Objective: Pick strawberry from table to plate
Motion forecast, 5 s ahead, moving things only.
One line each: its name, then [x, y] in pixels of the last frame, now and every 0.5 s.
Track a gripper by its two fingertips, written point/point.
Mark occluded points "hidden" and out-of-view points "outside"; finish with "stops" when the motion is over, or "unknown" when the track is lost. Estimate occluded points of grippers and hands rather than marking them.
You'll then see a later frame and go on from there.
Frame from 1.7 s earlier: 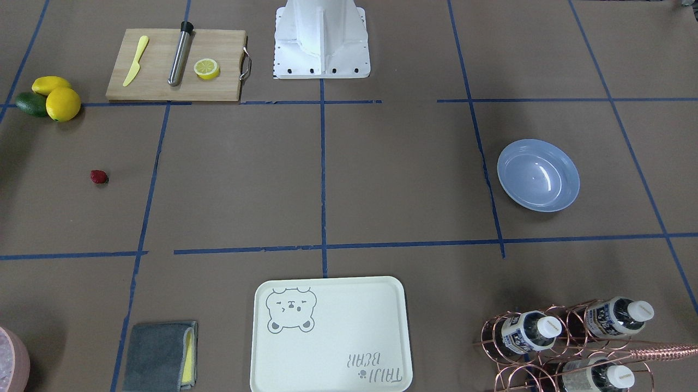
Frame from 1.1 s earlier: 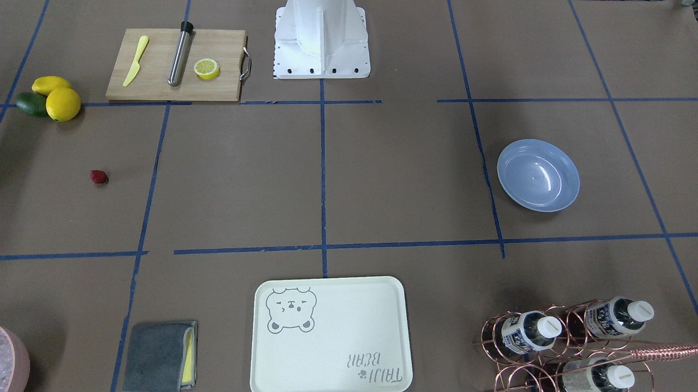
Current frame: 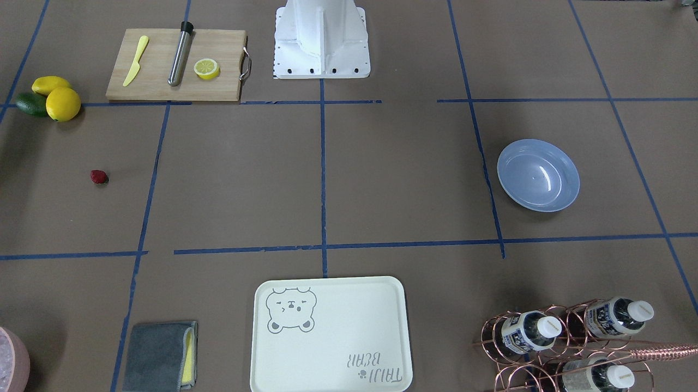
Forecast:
light blue plate: [539, 175] [539, 175] [539, 175] [539, 175] [530, 170] [516, 161] [502, 152] [445, 152] [378, 157] [353, 160] [328, 163]
robot's left gripper: outside [677, 188]/[635, 164] [621, 188]/[586, 174] [595, 183]/[577, 177] [585, 180]/[568, 174] [574, 177]/[567, 175] [555, 169]/[554, 169] [492, 163]/[491, 163] [401, 171]/[400, 170] [368, 172]/[367, 172] [365, 171]/[363, 170]

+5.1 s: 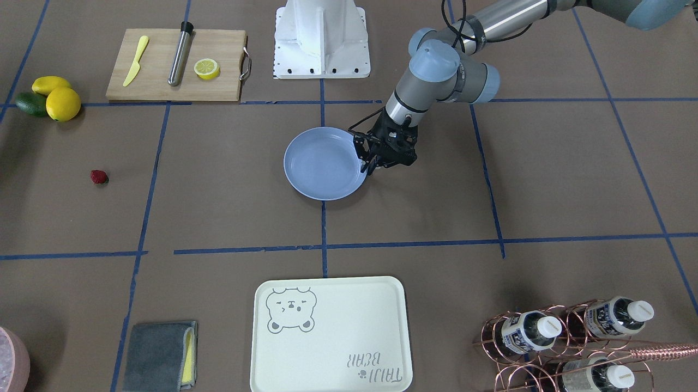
robot's left gripper: [365, 171]/[362, 170] [381, 173]/[354, 163] [461, 191]/[421, 175] [633, 197]/[584, 183] outside outside stops
robot's right gripper: outside outside outside outside [25, 175]/outside [108, 172]/[63, 180] [114, 165]/[73, 171] [115, 170]/[76, 178] [118, 174]/[79, 181] [118, 179]/[79, 186] [114, 178]/[75, 185]

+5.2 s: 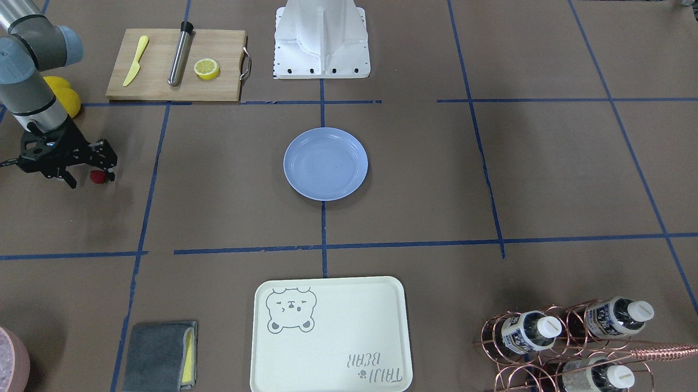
small red strawberry: [99, 176] [104, 176] [109, 176] [129, 176] [210, 176] [265, 170] [317, 165] [323, 161] hidden hidden hidden
robot's right gripper: [113, 179]/[77, 185] [115, 178]/[82, 184] [113, 180]/[91, 184] [141, 182]/[128, 185] [237, 179]/[223, 180] [299, 166]/[286, 166] [323, 174]/[311, 173] [329, 170]/[316, 170] [328, 172]/[315, 171] [341, 170]/[304, 169] [257, 194]/[213, 196]

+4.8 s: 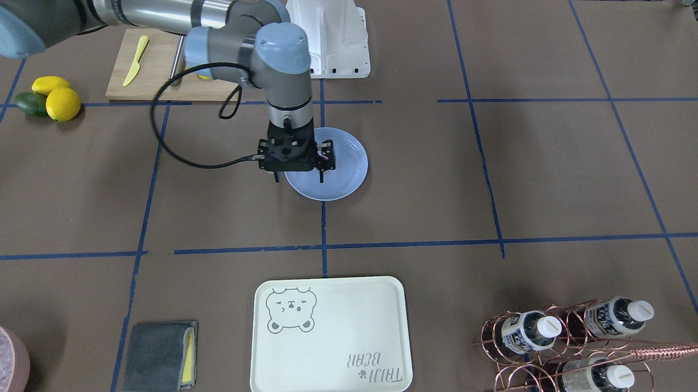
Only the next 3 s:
robot's right gripper: [313, 184]/[272, 183] [142, 196]/[92, 204] outside outside outside stops

